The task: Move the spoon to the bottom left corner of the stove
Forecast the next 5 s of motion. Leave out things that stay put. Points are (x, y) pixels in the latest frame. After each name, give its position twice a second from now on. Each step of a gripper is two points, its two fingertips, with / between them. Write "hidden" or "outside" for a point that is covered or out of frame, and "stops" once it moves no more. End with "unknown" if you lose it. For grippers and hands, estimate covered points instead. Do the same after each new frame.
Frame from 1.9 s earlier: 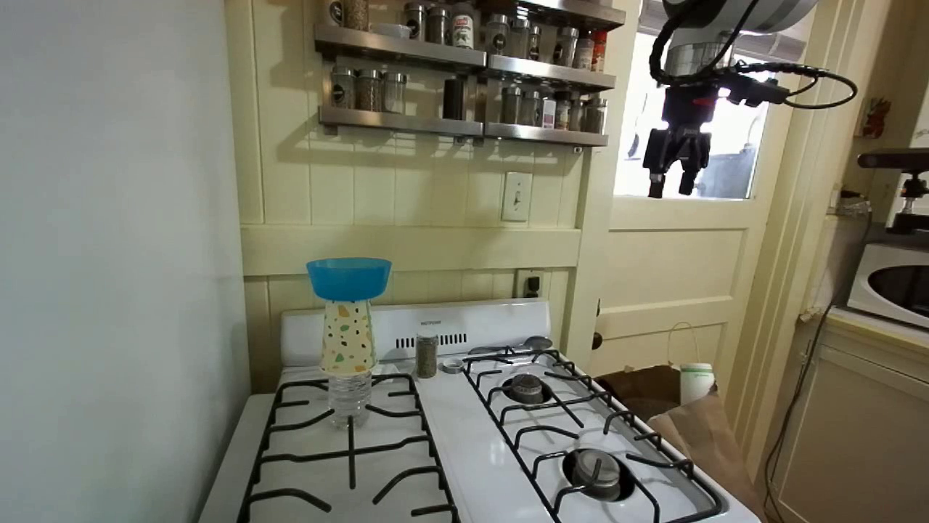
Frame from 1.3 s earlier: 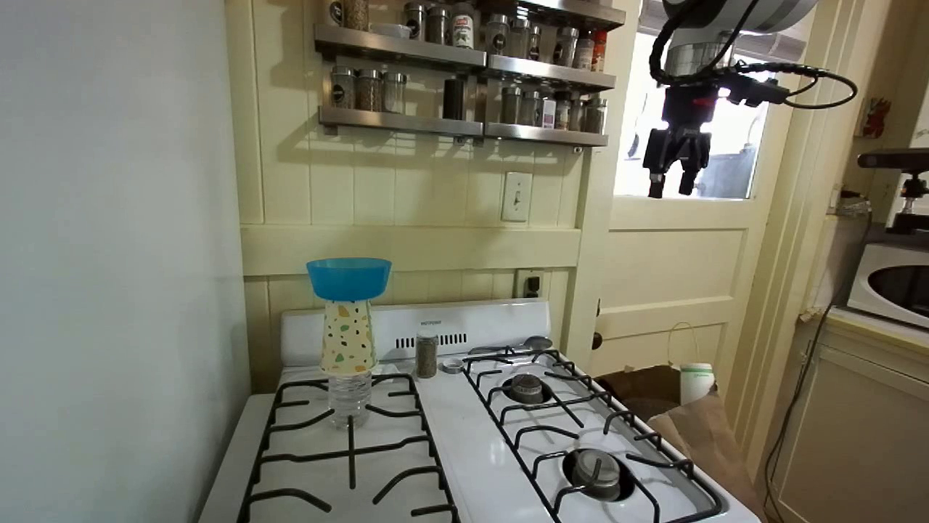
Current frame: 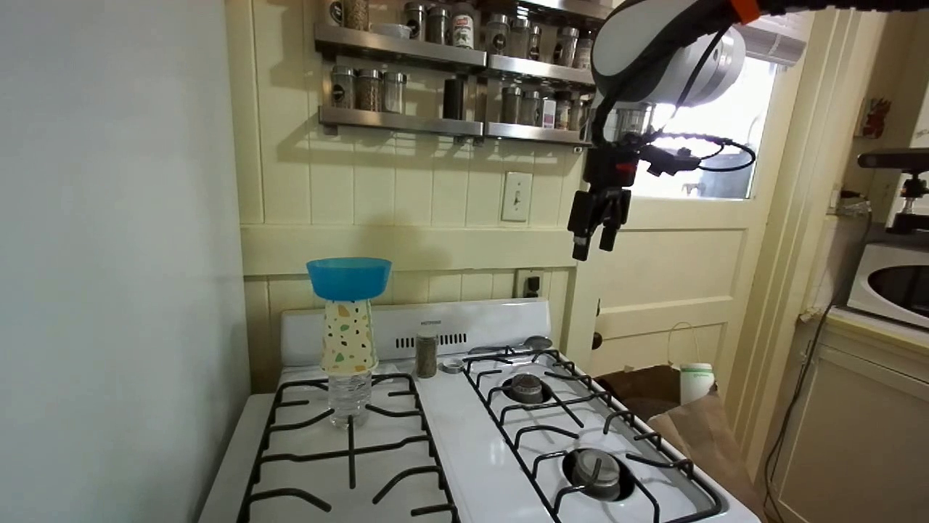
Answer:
gripper: (605, 251)/(581, 260) (550, 252)/(524, 264) (530, 277)/(503, 293) (567, 293)/(552, 321) (568, 298)/(554, 327) (577, 302)/(565, 332) (572, 307)/(556, 335) (565, 308)/(548, 334) (557, 323)/(539, 342) (545, 333)/(529, 348) (544, 343)/(534, 350)

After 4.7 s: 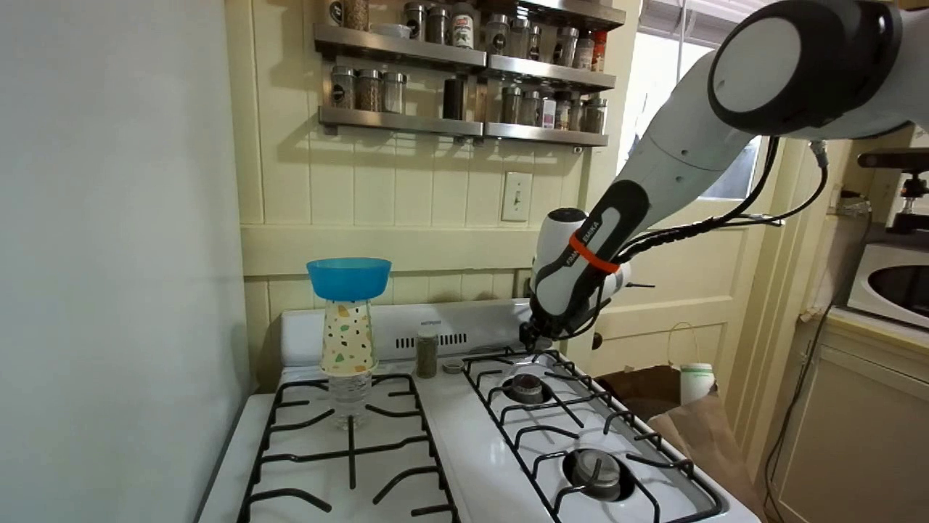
metal spoon: (512, 346) (512, 345) (505, 330) (532, 329) (544, 331) (523, 345) (501, 358) (493, 361) (426, 377) (389, 408) (376, 447)
gripper: (544, 338)/(529, 351) (543, 342)/(537, 347) (537, 325)/(533, 328) (567, 314)/(566, 315) (576, 312)/(576, 313) (548, 326)/(549, 328) (534, 333)/(536, 334) (530, 333)/(532, 334) (473, 344)/(474, 346) (433, 376)/(433, 378) (443, 415)/(443, 418)

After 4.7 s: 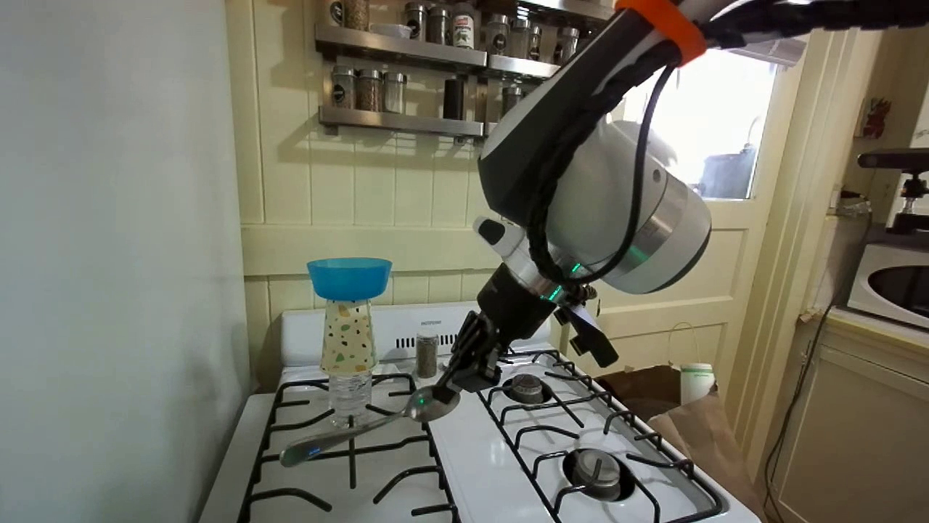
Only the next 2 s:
metal spoon: (374, 424) (377, 468) (374, 488) (372, 502) (406, 513)
gripper: (438, 395)/(438, 398) (444, 431)/(444, 434) (435, 459)/(435, 462) (419, 466)/(419, 469) (407, 452)/(410, 479)

